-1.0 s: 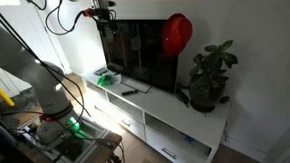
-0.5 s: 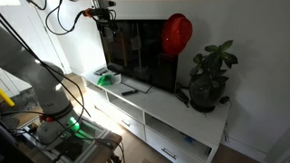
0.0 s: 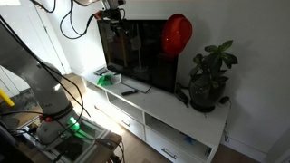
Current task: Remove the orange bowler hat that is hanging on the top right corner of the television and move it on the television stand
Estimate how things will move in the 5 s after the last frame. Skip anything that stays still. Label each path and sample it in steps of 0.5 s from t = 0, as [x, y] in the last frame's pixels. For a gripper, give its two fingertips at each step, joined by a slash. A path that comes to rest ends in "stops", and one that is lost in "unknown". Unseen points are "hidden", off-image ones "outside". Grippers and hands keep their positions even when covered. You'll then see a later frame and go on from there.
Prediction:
orange-red bowler hat: [177, 34] [177, 34] [177, 34] [177, 34] [177, 34] [177, 35] [178, 35] [180, 36] [169, 54] [154, 75] [152, 84]
gripper: [128, 36]/[119, 37] [151, 28]/[144, 32] [162, 23]/[155, 27] [166, 22]/[159, 25] [170, 22]/[165, 24] [168, 21]/[167, 21] [169, 20]/[169, 20] [172, 18]/[172, 18] [163, 36]/[163, 36] [153, 59]/[152, 59] [152, 70]/[152, 70]

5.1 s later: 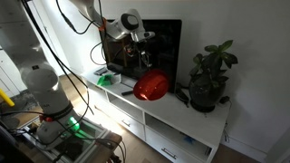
orange-red bowler hat: [152, 85] [155, 90] [159, 96] [162, 100] [165, 103] [163, 105] [159, 108] stops
gripper: [152, 70]/[152, 70] [155, 72]/[155, 72] [158, 80]/[158, 80] [162, 85]/[162, 85] [163, 88]/[163, 88] [160, 87]/[160, 87] [158, 87]/[156, 89] [161, 83]/[154, 85] [157, 80]/[149, 79] [154, 77]/[145, 75] [156, 71]/[147, 69]

